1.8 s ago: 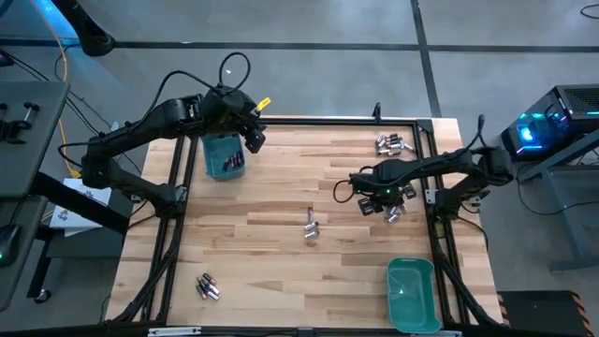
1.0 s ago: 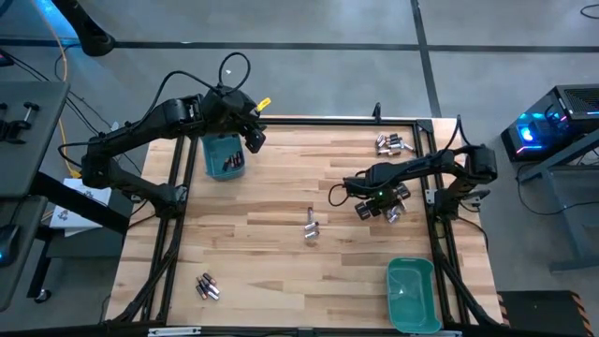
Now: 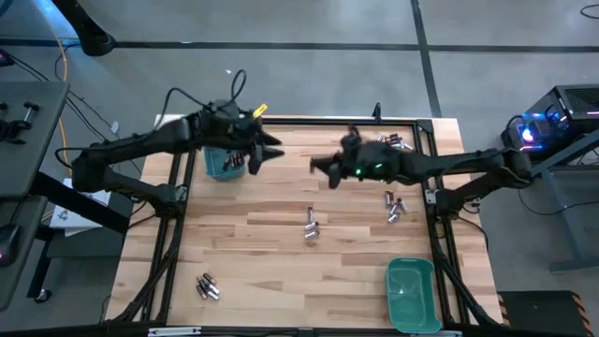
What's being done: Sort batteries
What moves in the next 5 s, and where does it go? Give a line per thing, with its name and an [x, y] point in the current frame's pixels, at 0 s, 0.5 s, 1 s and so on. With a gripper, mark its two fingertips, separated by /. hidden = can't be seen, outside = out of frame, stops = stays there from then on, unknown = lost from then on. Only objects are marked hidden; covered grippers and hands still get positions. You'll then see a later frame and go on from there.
black and copper battery: [312, 167] [300, 141] [293, 148] [294, 152] [239, 163] hidden hidden hidden hidden [218, 157] [218, 157]
robot's left gripper: [282, 145]/[284, 154] [303, 148]/[302, 158] [299, 150]/[298, 155] [298, 157]/[297, 159] [243, 140]/[244, 141] [218, 153]/[220, 154] [219, 160]/[220, 161] [216, 159]/[220, 162] [218, 140]/[225, 144] [227, 124]/[234, 128] [235, 123]/[241, 127]
robot's right gripper: [311, 160]/[311, 159] [298, 140]/[298, 139] [293, 147]/[293, 146] [293, 146]/[295, 142] [297, 127]/[303, 118] [296, 133]/[301, 123] [296, 134]/[301, 124] [295, 136]/[301, 126] [309, 148]/[316, 140] [378, 189]/[392, 183] [394, 199]/[401, 197]

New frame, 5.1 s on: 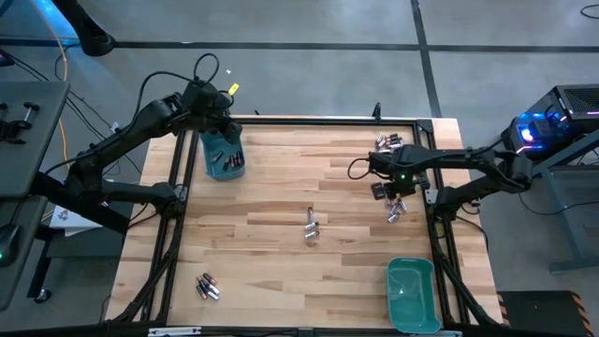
black and copper battery: [391, 198] [391, 198] [391, 198] [391, 198] hidden [307, 130] [292, 139] [290, 141] [252, 156] hidden hidden
silver battery: [387, 198] [387, 198] [387, 198] [383, 200] [377, 202] [372, 203] stops
robot's left gripper: [235, 123]/[241, 127] [235, 123]/[241, 127] [235, 123]/[241, 127] [235, 123]/[241, 127] [263, 122]/[266, 128] [296, 138]/[295, 146] [301, 148]/[299, 155] [299, 151]/[299, 152] [275, 142]/[275, 143] [225, 162]/[226, 162] [221, 168]/[223, 169]
robot's right gripper: [394, 198]/[399, 197] [391, 193]/[396, 192] [389, 198]/[394, 197] [386, 192]/[387, 191] [333, 130]/[333, 130] [303, 124]/[303, 123] [292, 131]/[293, 131] [291, 138]/[292, 136] [299, 128]/[302, 124] [299, 130]/[302, 126] [296, 145]/[298, 140]

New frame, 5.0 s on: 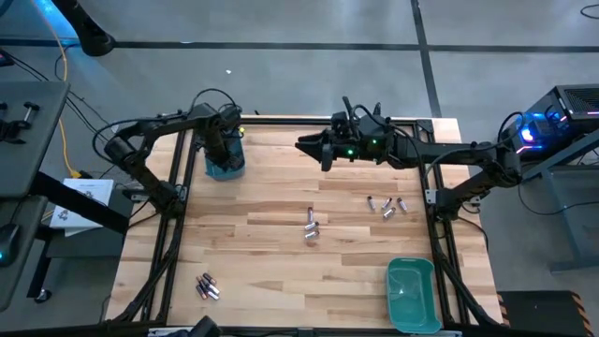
robot's left gripper: [221, 168]/[223, 169] [215, 161]/[223, 166] [216, 135]/[224, 140] [220, 138]/[225, 146] [266, 202]/[265, 211] [228, 269]/[225, 277] [211, 272]/[208, 280] [212, 278]/[206, 285] [215, 275]/[208, 282] [211, 272]/[205, 278] [211, 266]/[211, 267]
robot's right gripper: [296, 145]/[298, 140] [315, 151]/[318, 147] [326, 165]/[332, 160] [302, 171]/[306, 165] [309, 177]/[311, 170] [319, 214]/[321, 204] [320, 212]/[322, 202] [319, 208]/[322, 197] stops

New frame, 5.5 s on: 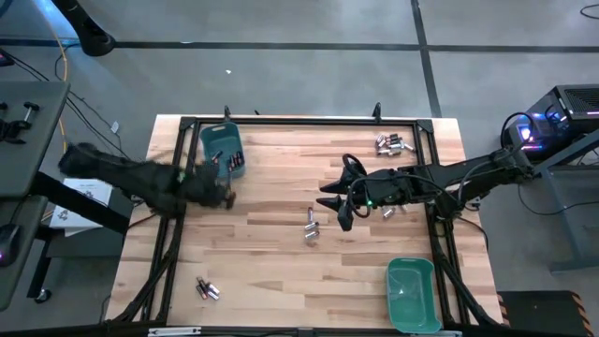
robot's left gripper: [225, 189]/[226, 190] [217, 168]/[218, 168] [220, 164]/[221, 165] [221, 163]/[222, 164] [217, 160]/[225, 162] [229, 156]/[236, 159] [229, 234]/[231, 238] [198, 282]/[203, 283] [190, 276]/[198, 279] [190, 286]/[196, 291] [195, 295]/[189, 302]

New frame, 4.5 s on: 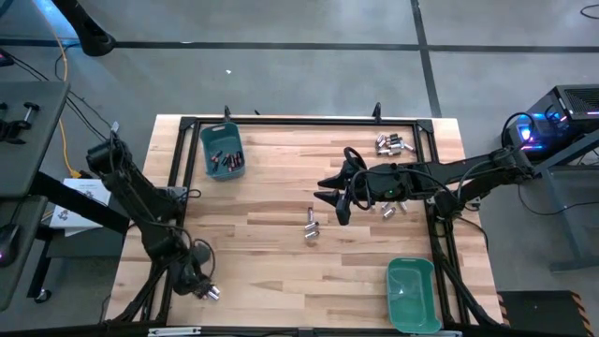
black and copper battery: [201, 292] hidden hidden hidden [201, 280] [201, 280] [201, 280] [201, 280] [201, 280] hidden hidden
silver battery: [212, 288] [214, 287] [216, 285] [219, 282] [228, 272] [238, 261] [249, 250] [261, 238] [273, 225] [285, 212] [296, 199]
silver battery: [212, 294] [212, 293] [213, 293] [215, 290] [223, 280] [232, 268] [244, 255] [256, 241] [267, 227] [277, 212] [288, 198]
robot's left gripper: [190, 286]/[196, 291] [195, 295]/[189, 302] [201, 291]/[196, 298] [202, 291]/[200, 295] [209, 310]/[209, 311] [228, 178]/[229, 178] [220, 151]/[221, 151] [230, 150]/[230, 150] [234, 158]/[234, 158] [229, 236]/[229, 236] [201, 273]/[200, 279]

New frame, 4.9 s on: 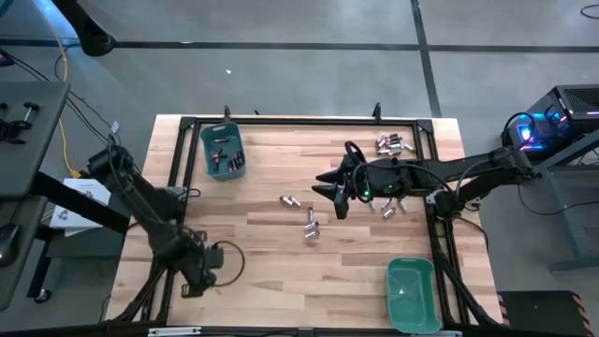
silver battery: [294, 201] [305, 188] [317, 176] [328, 165] [337, 156] [344, 149] [350, 143] [352, 139] stops
silver battery: [286, 200] [297, 186] [306, 174] [315, 162] [322, 152] [327, 144] [330, 138] [331, 137] [331, 137] [330, 140] [328, 142]
robot's left gripper: [203, 269]/[202, 271] [198, 275]/[194, 288] [204, 282]/[204, 286] [222, 279]/[223, 281] [259, 249]/[260, 250] [246, 155]/[248, 156] [223, 157]/[224, 158] [226, 164]/[227, 165] [224, 164]/[226, 165] [222, 163]/[226, 166] [218, 156]/[224, 159]

